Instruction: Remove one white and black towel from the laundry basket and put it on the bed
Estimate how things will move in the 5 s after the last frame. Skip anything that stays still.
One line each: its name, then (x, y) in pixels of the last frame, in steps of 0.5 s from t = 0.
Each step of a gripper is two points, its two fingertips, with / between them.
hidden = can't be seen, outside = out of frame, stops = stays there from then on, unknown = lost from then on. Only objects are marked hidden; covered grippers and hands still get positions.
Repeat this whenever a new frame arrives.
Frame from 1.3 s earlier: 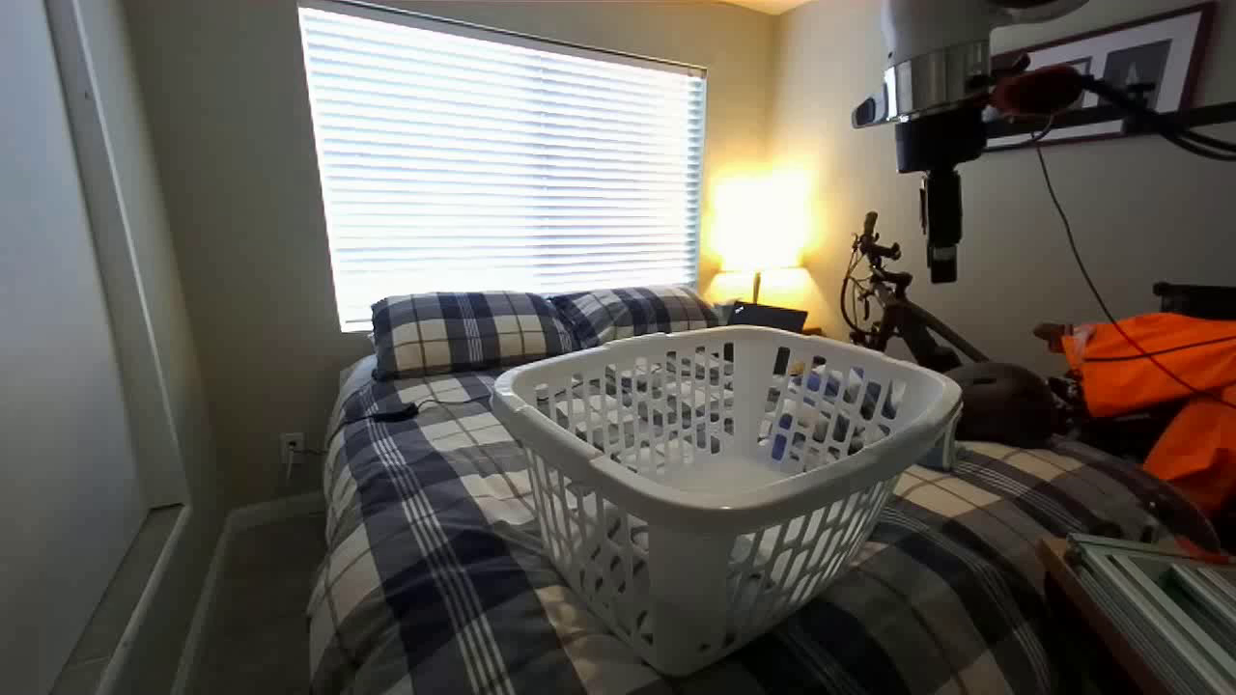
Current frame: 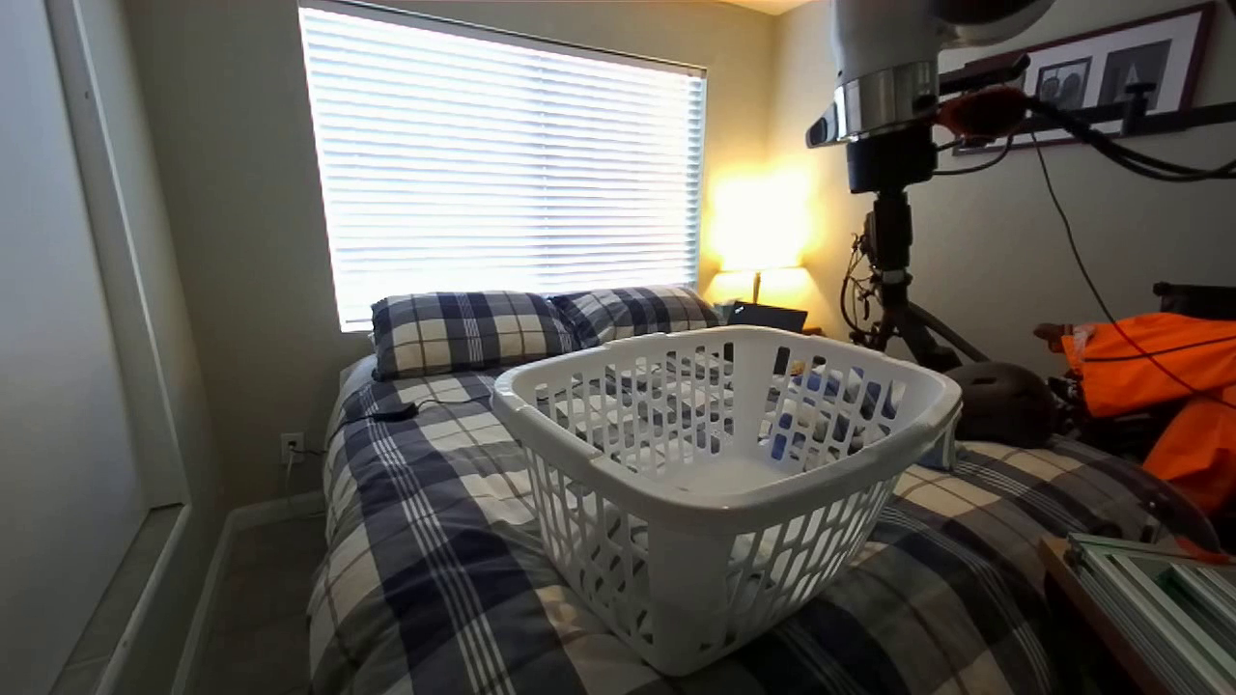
white towel with black stripes: (659, 550) (659, 550) (659, 550) (659, 550) (659, 550) (659, 550) (659, 550) (659, 550) (652, 536) (641, 505) (637, 410)
gripper: (894, 290)/(893, 306) (817, 337)/(799, 348) (773, 398)/(739, 409) (756, 430)/(717, 447) (756, 431)/(716, 448) (750, 471)/(707, 487) (721, 482)/(675, 496) (698, 501)/(670, 509) (678, 510)/(672, 511) (643, 433)/(639, 433) (642, 337)/(638, 336)

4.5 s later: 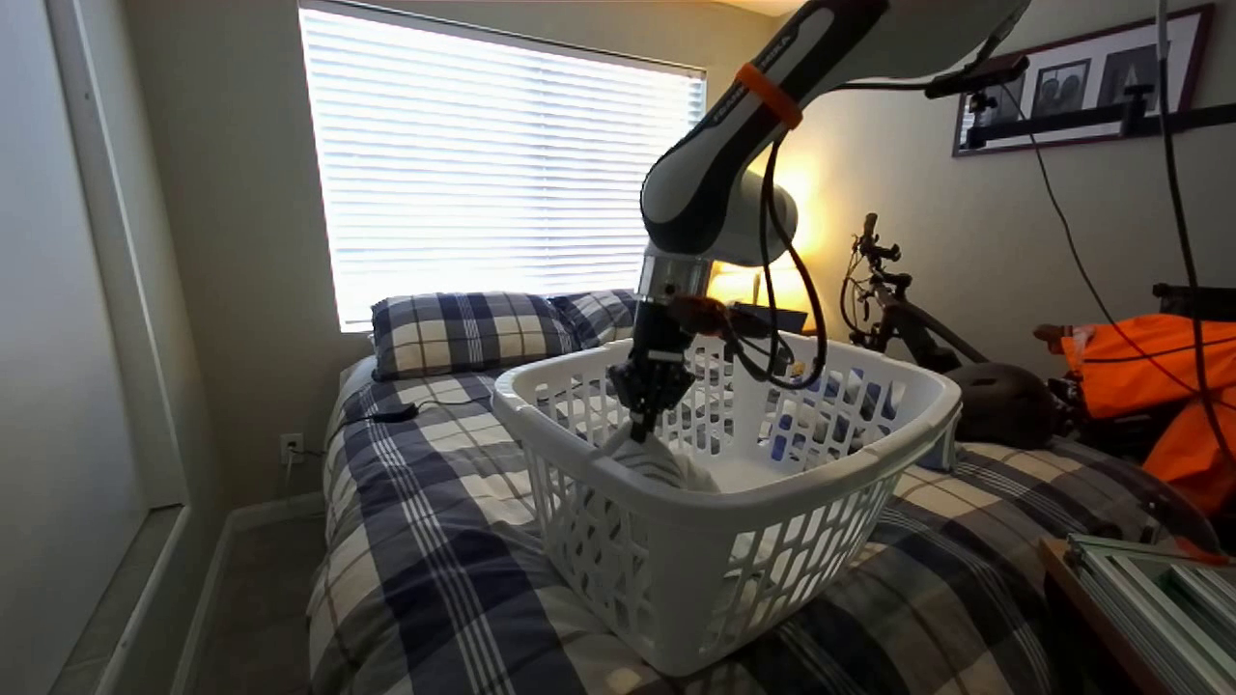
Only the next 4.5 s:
white towel with black stripes: (641, 512) (637, 416) (637, 330) (665, 302) (689, 284) (701, 294) (726, 302) (751, 309) (771, 330) (788, 383)
gripper: (645, 441)/(641, 441) (642, 343)/(638, 342) (650, 251)/(646, 250) (688, 212)/(684, 210) (688, 215)/(684, 213) (713, 233)/(709, 232) (737, 224)/(733, 223) (753, 225)/(749, 224) (758, 271)/(755, 270) (794, 288)/(780, 286)

